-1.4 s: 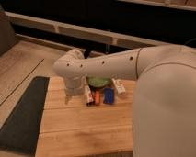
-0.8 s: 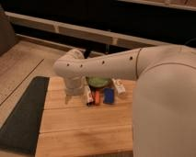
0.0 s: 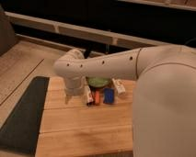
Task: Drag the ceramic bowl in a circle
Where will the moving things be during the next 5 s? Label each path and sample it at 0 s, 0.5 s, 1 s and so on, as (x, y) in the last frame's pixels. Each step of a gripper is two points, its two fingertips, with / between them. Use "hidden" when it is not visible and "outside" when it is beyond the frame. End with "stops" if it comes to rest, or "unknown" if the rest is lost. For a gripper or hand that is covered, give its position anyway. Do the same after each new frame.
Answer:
robot's right gripper: (68, 104)/(87, 102) (68, 104)/(87, 102) (70, 102)/(88, 99) (83, 77)/(101, 72) (87, 75)/(104, 70) (102, 71)/(117, 66) (104, 68)/(118, 65) (108, 72)/(122, 68) (103, 77)/(116, 74) (98, 81)/(110, 77) (99, 83)/(112, 80)

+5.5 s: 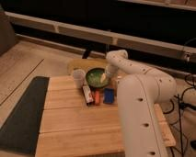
green ceramic bowl: (98, 78) (97, 78) (100, 86) (100, 85) (99, 83) (97, 81) (94, 82) (105, 82) (103, 79) (97, 81) (98, 81)
translucent plastic cup: (79, 78) (79, 78) (77, 79) (76, 79) (76, 79) (76, 79) (74, 80) stops
black and white box: (88, 95) (87, 95) (84, 97) stops
orange carrot-shaped object: (97, 97) (97, 97) (99, 103) stops
small white bottle: (121, 86) (121, 86) (122, 86) (122, 86) (122, 85) (122, 85) (122, 85) (123, 85) (124, 84) stops
robot's right gripper: (102, 83)/(112, 81) (107, 82)/(109, 82) (109, 82)/(110, 82) (118, 81)/(119, 81) (115, 78)/(116, 78) (108, 76)/(109, 76) (105, 77)/(106, 76) (116, 77)/(117, 77) (113, 75)/(114, 74) (107, 76)/(108, 76) (106, 77)/(110, 75)

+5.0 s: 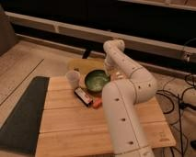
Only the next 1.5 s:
robot's right gripper: (106, 77)/(110, 75) (106, 77)/(110, 75) (105, 77)/(111, 75) (102, 78)/(115, 73)

